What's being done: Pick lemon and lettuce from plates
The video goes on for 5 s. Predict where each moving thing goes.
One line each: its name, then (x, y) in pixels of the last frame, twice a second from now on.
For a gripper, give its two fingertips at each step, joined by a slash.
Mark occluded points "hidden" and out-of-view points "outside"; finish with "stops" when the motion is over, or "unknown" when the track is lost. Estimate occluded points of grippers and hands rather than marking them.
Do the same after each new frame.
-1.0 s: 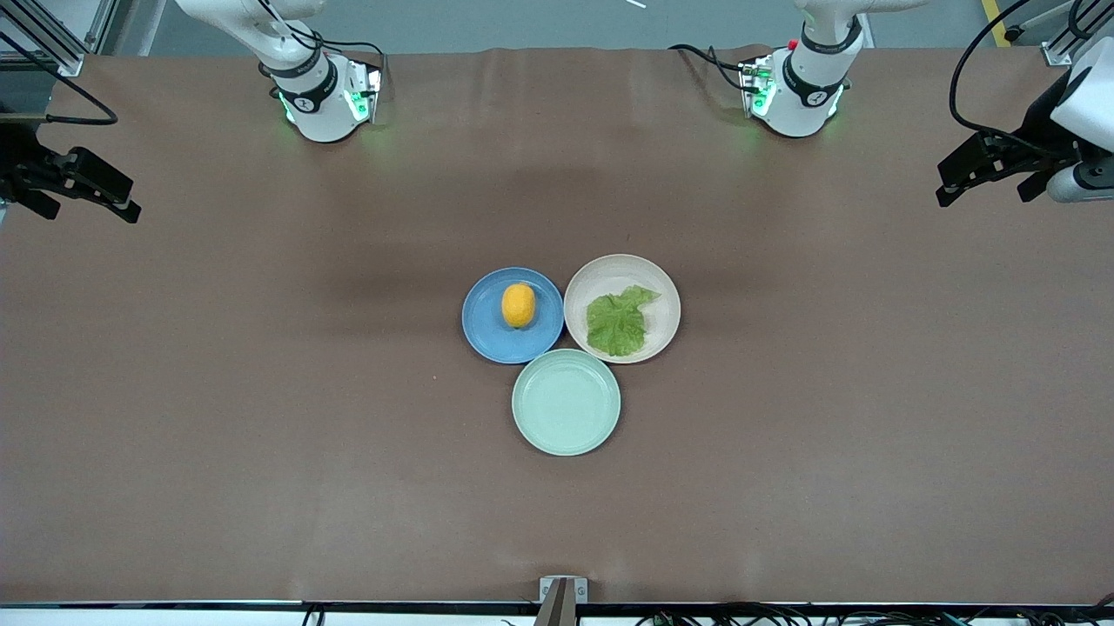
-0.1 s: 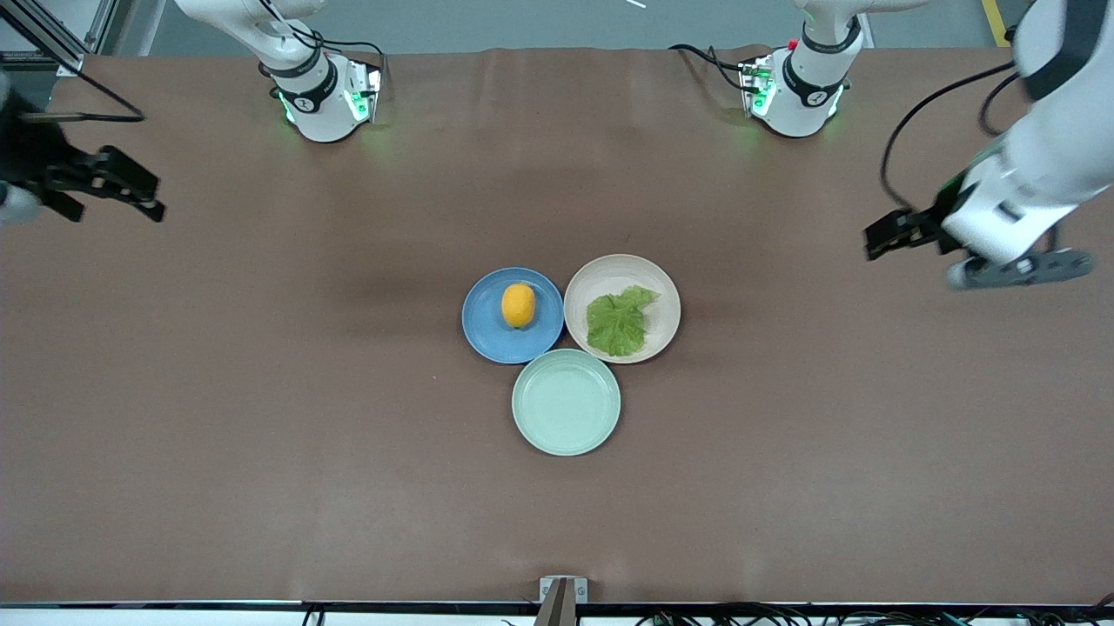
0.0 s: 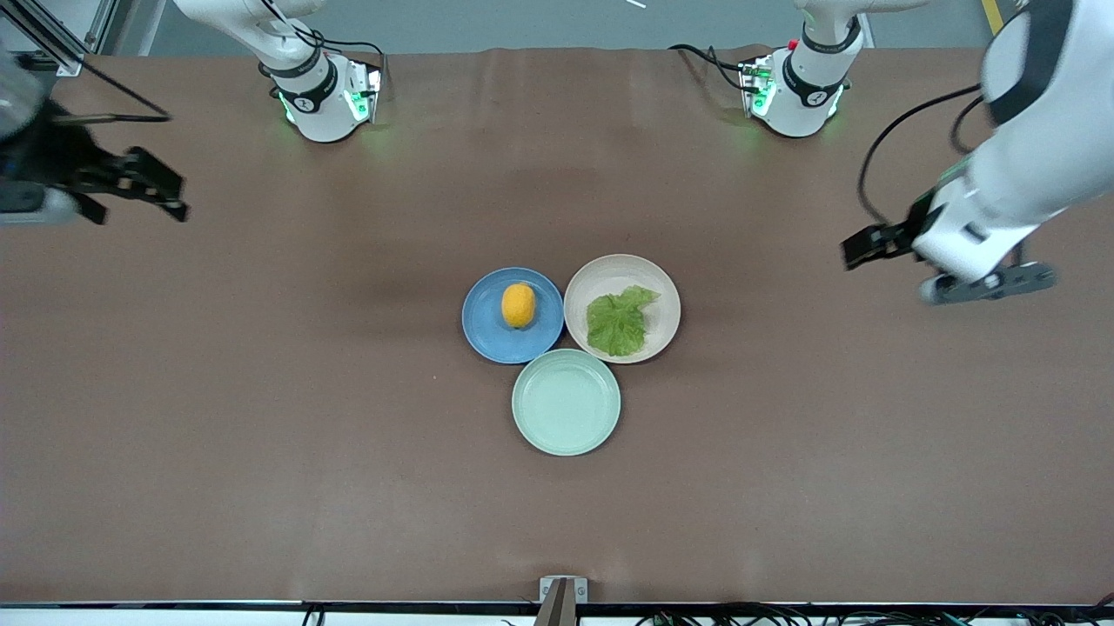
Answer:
yellow lemon: (519, 304) (519, 304) (519, 304) (519, 304) (519, 304) (519, 304) (519, 304) (461, 314) (387, 326) (240, 357) (239, 361)
green lettuce leaf: (618, 322) (618, 322) (618, 322) (618, 321) (616, 320) (635, 326) (740, 357) (781, 370) (801, 375) stops
robot's left gripper: (848, 265)/(911, 256) (705, 326)/(749, 301) (650, 341)/(679, 306) (629, 337)/(649, 305) (629, 322)/(635, 312) (641, 331)/(642, 330) (751, 366)/(752, 365) (819, 374)/(821, 370) (826, 396)/(841, 361) (910, 380)/(951, 344) (958, 309)/(1027, 289)
robot's right gripper: (110, 218)/(184, 215) (298, 266)/(362, 248) (454, 271)/(507, 258) (490, 289)/(538, 280) (489, 301)/(535, 296) (491, 307)/(536, 304) (499, 309)/(533, 306) (502, 310)/(531, 308) (379, 325)/(413, 326) (223, 360)/(255, 362) (222, 366)/(252, 367)

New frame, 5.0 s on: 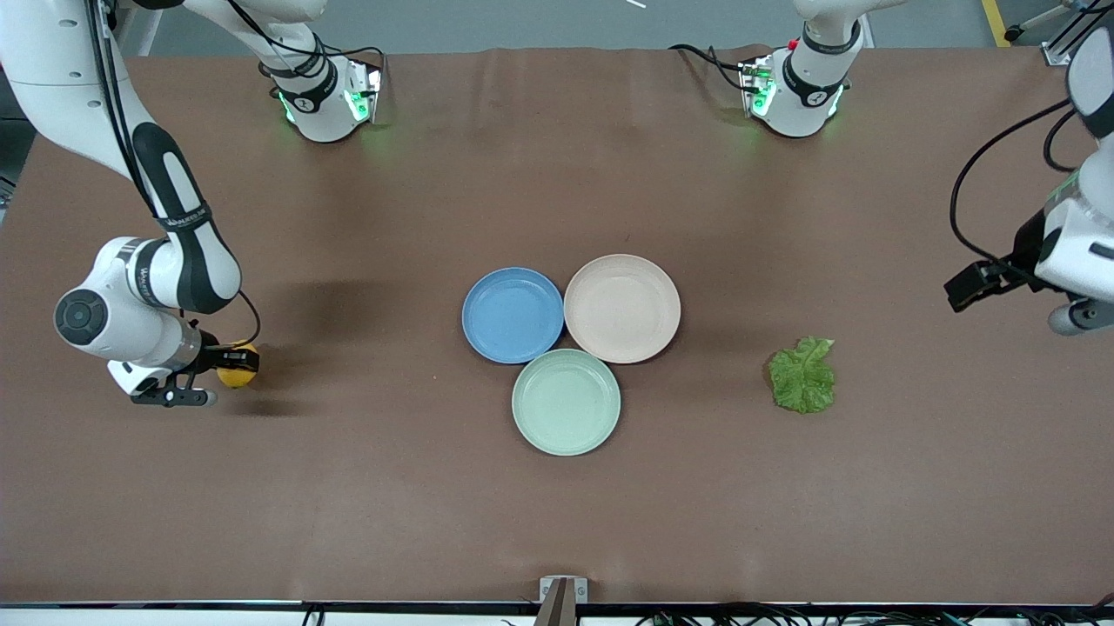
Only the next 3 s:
robot's left gripper: (958, 306)/(1028, 287) (980, 228)/(1052, 216) (970, 200)/(1040, 195) (939, 202)/(1013, 194) (946, 205)/(1020, 196) (940, 206)/(1014, 198) (939, 209)/(1011, 203)
robot's right gripper: (223, 366)/(253, 367) (223, 362)/(256, 364) (179, 342)/(229, 342) (79, 269)/(143, 268) (94, 246)/(163, 245) (97, 236)/(166, 235) (58, 215)/(129, 212)

